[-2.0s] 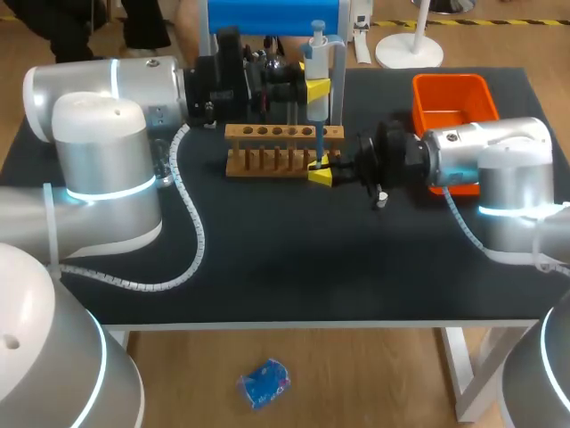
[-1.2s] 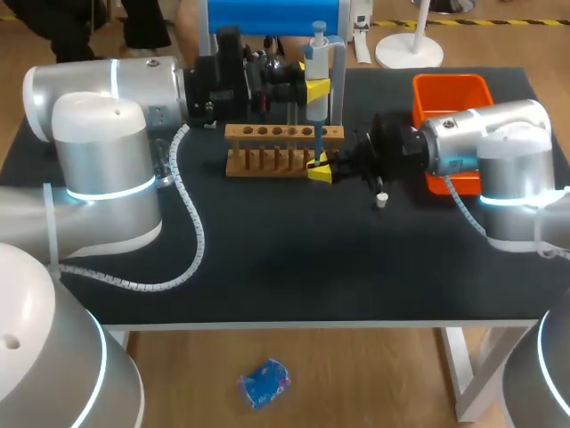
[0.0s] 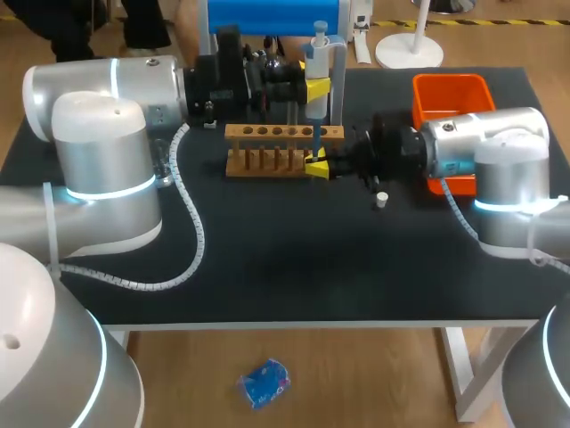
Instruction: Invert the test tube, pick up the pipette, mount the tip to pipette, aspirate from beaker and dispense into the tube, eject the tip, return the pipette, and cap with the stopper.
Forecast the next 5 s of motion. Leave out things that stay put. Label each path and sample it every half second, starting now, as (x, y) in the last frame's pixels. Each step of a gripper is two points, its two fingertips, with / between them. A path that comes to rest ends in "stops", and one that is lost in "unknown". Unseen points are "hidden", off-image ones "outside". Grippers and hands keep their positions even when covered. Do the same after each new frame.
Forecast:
white and blue pipette: (318, 85) (318, 84) (318, 83) (318, 87) (310, 88) (285, 84) (269, 84) (241, 79) (185, 76) (150, 77) (144, 75)
translucent blue pipette tip: (315, 166) (315, 166) (315, 167) (316, 170) (307, 171) (281, 168) (268, 169) (242, 161) (195, 154) (168, 153) (162, 150)
robot's left gripper: (326, 73)/(330, 82) (326, 73)/(330, 82) (326, 73)/(330, 81) (326, 79)/(330, 88) (326, 79)/(329, 87) (287, 68)/(291, 76) (275, 71)/(279, 80) (256, 65)/(261, 74) (189, 62)/(196, 70) (148, 62)/(155, 70) (148, 62)/(155, 70)
robot's right gripper: (302, 167)/(301, 164) (302, 167)/(302, 164) (303, 167)/(303, 164) (303, 175)/(303, 160) (319, 191)/(311, 156) (331, 194)/(318, 162) (332, 192)/(319, 160) (320, 191)/(313, 160) (275, 195)/(277, 162) (238, 198)/(242, 165) (236, 195)/(243, 162)

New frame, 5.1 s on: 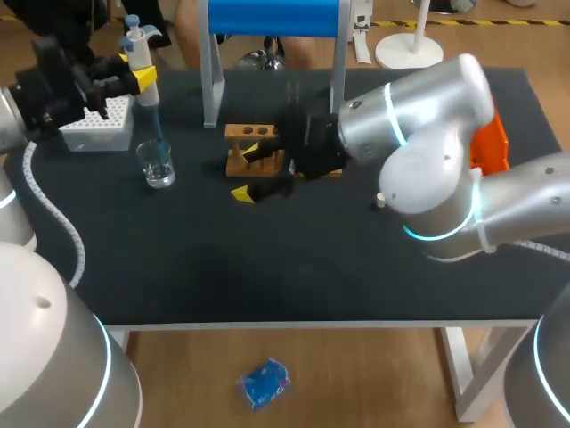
white and blue pipette: (143, 75) (135, 67) (130, 62) (130, 60) (131, 62) (130, 66) (132, 74) (135, 89) (136, 95) stops
translucent blue pipette tip: (161, 150) (156, 144) (151, 139) (150, 136) (150, 137) (150, 140) (153, 147) (159, 160) stops
robot's left gripper: (147, 60)/(154, 68) (134, 49)/(140, 57) (135, 48)/(141, 56) (135, 46)/(140, 53) (136, 49)/(142, 57) (133, 50)/(139, 57) (135, 63)/(141, 69) (138, 78)/(143, 83) (139, 82)/(144, 88) stops
robot's right gripper: (232, 195)/(241, 161) (211, 198)/(225, 163) (196, 198)/(213, 164) (187, 198)/(206, 166) stops

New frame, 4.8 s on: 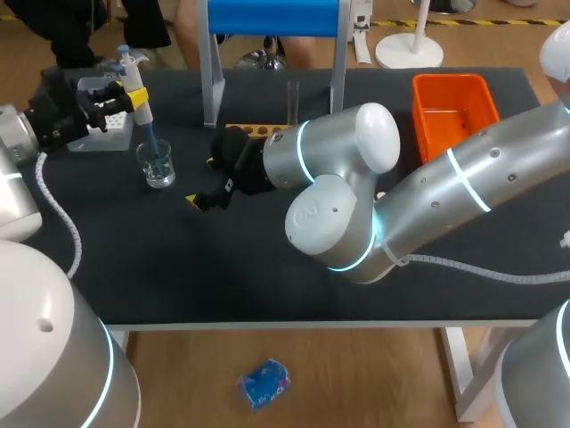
robot's right gripper: (187, 200)/(206, 167) (185, 200)/(201, 165) (189, 169)/(203, 131) (206, 118)/(218, 78) (204, 85)/(205, 49) (204, 80)/(195, 50) (186, 76)/(176, 47) (168, 65)/(160, 43) (140, 44)/(140, 43) (121, 41)/(121, 41) (117, 42)/(117, 42)

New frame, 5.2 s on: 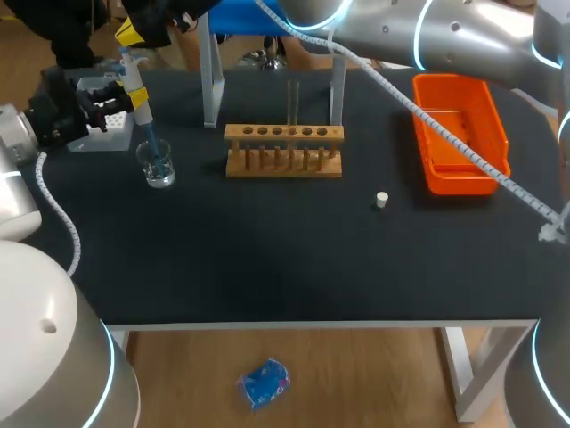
robot's right gripper: (117, 43)/(117, 43) (117, 46)/(117, 46) (118, 49)/(118, 49) (119, 52)/(119, 52) (121, 57)/(121, 57) (122, 59)/(122, 59) (121, 58)/(121, 58) (118, 53)/(118, 52) (115, 47)/(115, 47) (114, 41)/(114, 38) (146, 50)/(137, 27)

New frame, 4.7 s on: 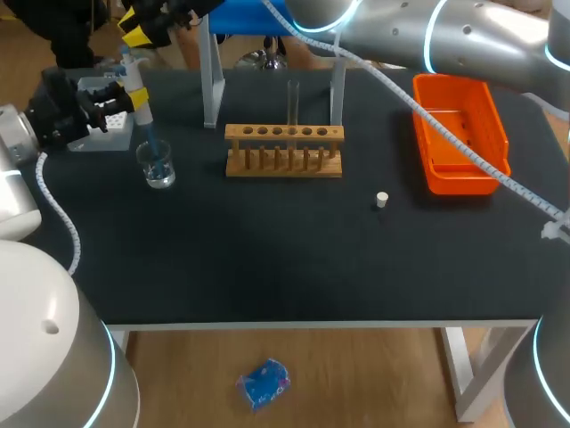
robot's right gripper: (123, 43)/(119, 33) (162, 56)/(152, 27) (191, 68)/(183, 35) (214, 71)/(209, 40) (273, 58)/(267, 26) (315, 78)/(311, 47) (320, 105)/(315, 75) (320, 112)/(316, 83) stops

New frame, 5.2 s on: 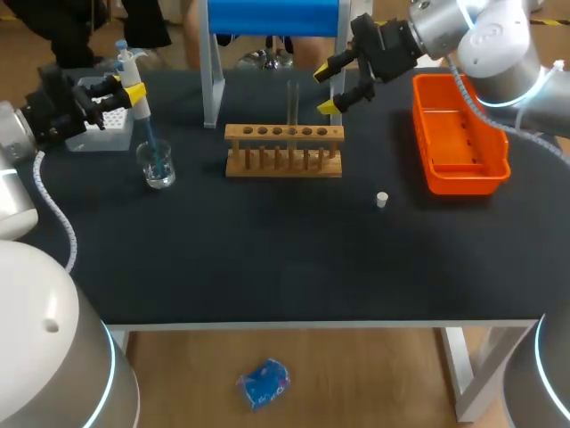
white and blue pipette: (134, 92) (131, 77) (128, 61) (130, 41) (150, 9) hidden hidden (306, 3) (306, 3) (304, 3) (300, 5)
translucent blue pipette tip: (158, 161) (154, 149) (150, 136) (149, 114) (166, 58) (213, 20) (255, 36) (297, 52) (297, 53) (296, 51) (294, 56)
robot's left gripper: (137, 78)/(143, 84) (136, 70)/(142, 77) (134, 63)/(139, 70) (130, 21)/(135, 29) outside outside outside outside outside outside outside

